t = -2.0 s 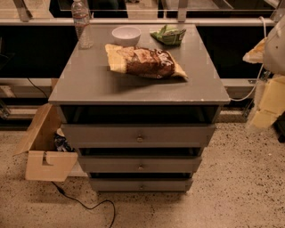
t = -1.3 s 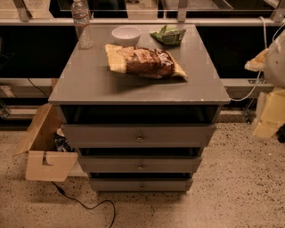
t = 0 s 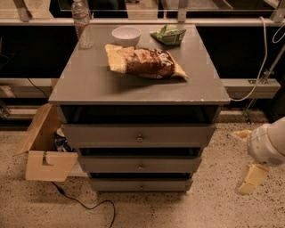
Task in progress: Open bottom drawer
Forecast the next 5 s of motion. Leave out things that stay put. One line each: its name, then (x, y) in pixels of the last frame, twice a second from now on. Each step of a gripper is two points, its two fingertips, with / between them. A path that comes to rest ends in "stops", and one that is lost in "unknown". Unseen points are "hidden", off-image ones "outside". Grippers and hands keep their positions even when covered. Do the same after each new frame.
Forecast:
white gripper with yellow fingers: (231, 134)/(238, 192) (221, 144)/(224, 199) (202, 163)/(204, 213) (190, 168)/(193, 216) (178, 174)/(182, 219) (170, 178)/(175, 221) (172, 181)/(176, 220) (170, 182)/(174, 219) (168, 182)/(171, 218) (166, 179)/(169, 215) (163, 177)/(166, 212)

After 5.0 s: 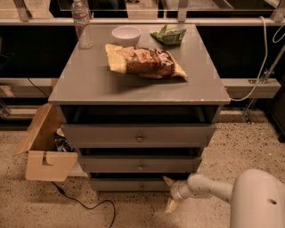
gray drawer with round knob: (141, 183) (141, 183) (141, 183) (141, 183) (141, 184) (141, 187) stops
white gripper with yellow fingers: (163, 177)/(166, 212) (162, 174)/(164, 209) (160, 173)/(161, 206) (158, 174)/(158, 199) (156, 178)/(156, 191) (155, 184)/(156, 195) (155, 186)/(155, 197) (154, 184)/(156, 200) (154, 178)/(158, 210) (154, 178)/(159, 214) (154, 182)/(159, 216)

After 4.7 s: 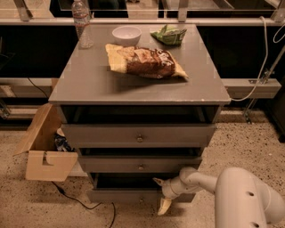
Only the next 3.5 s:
gray drawer with round knob: (141, 188) (141, 188) (141, 191) (140, 196) (140, 200) stops
white gripper with yellow fingers: (153, 179)/(159, 214) (154, 183)/(158, 217) (154, 190)/(157, 218) (154, 199)/(156, 219) (154, 208)/(155, 220) (153, 208)/(154, 220) (153, 208)/(154, 221) (152, 206)/(157, 224)

